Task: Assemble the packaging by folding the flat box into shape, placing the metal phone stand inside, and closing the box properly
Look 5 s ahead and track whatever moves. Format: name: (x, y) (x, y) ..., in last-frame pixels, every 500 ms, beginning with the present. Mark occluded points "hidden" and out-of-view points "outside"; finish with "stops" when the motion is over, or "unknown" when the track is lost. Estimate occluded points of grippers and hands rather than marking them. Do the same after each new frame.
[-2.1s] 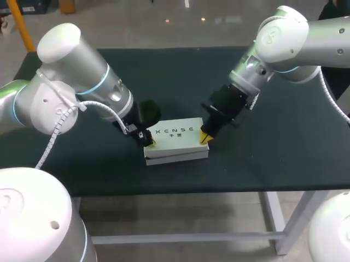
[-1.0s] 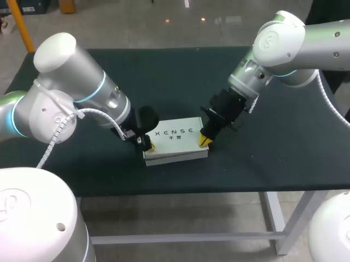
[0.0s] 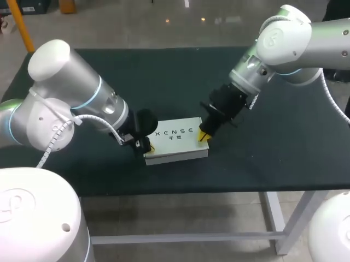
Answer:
robot's left gripper: (150, 149) (150, 151) (154, 145) (158, 143) (162, 143) (171, 153) (172, 155) (173, 157) (175, 159) (174, 160) (175, 153)
robot's right gripper: (203, 139) (203, 144) (205, 129) (223, 111) (227, 112) (235, 112) (239, 109) (243, 103) (248, 99) (250, 94) (250, 94)

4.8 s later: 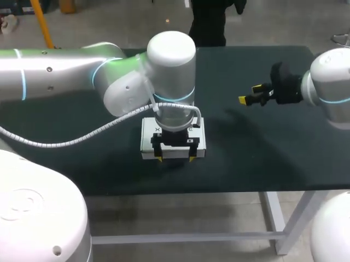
white cardboard box: (173, 138) (173, 130) (170, 119) (168, 108) (168, 100) (169, 90) (168, 81) (167, 77) stops
robot's left gripper: (175, 157) (176, 148) (172, 134) (168, 123) (169, 114) (170, 102) (170, 93) (167, 86) (170, 88) (162, 90) (156, 93)

